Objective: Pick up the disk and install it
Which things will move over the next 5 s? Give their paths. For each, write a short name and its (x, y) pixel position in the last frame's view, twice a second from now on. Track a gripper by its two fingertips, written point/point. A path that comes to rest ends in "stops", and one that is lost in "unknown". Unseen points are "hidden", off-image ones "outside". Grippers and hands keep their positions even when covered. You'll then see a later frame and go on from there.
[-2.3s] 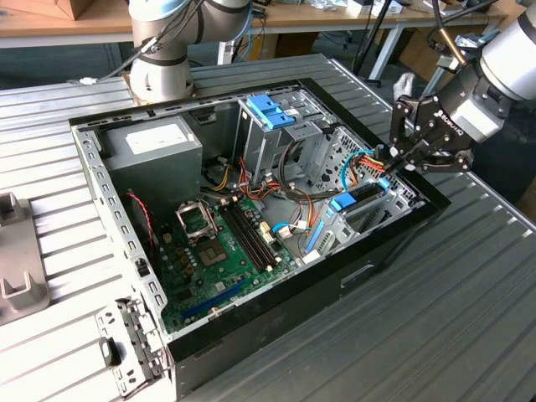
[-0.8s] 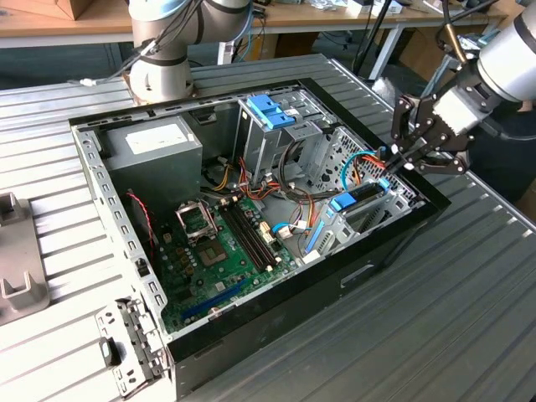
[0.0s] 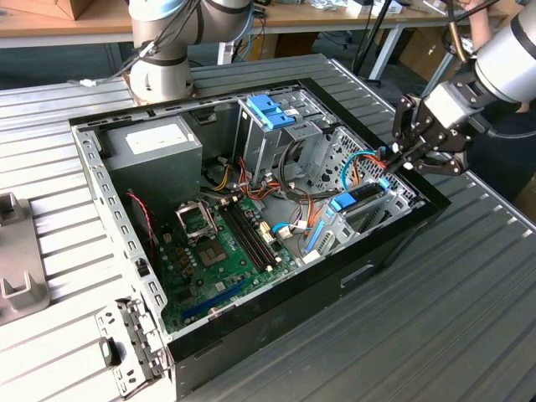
multicoloured power cable: (371, 162) (367, 166) (363, 170) (359, 173) (358, 174) (357, 173) (356, 173) (354, 173) (352, 174) (348, 175) (346, 177)
gripper: (394, 161)/(396, 165) (388, 164)/(391, 167) (386, 166)/(389, 170) (381, 171)/(383, 175) (372, 175)/(375, 178) (374, 176)/(377, 180) (374, 175)/(376, 178) (372, 174)/(375, 177) (370, 175)/(372, 178) (366, 177)/(369, 180) (363, 178)/(366, 182)

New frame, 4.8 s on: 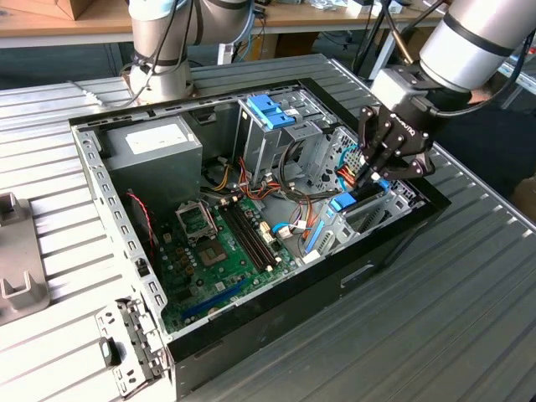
multicoloured power cable: (346, 177) (345, 177) (346, 176) (349, 176) (352, 175) (355, 174) stops
gripper: (364, 178)/(367, 181) (362, 179)/(364, 182) (364, 178)/(366, 182) (367, 177)/(369, 180) (372, 175)/(375, 178) stops

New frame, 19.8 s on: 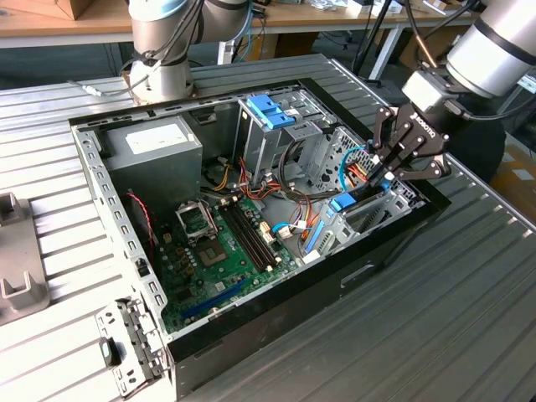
gripper: (376, 177)/(379, 181) (375, 178)/(378, 181) (375, 179)/(377, 182) (374, 180)/(377, 184) (373, 181)/(376, 185) (372, 180)/(377, 187) (375, 175)/(381, 182) (379, 166)/(385, 174) (383, 168)/(383, 168) (390, 164)/(390, 164) (392, 162)/(392, 162)

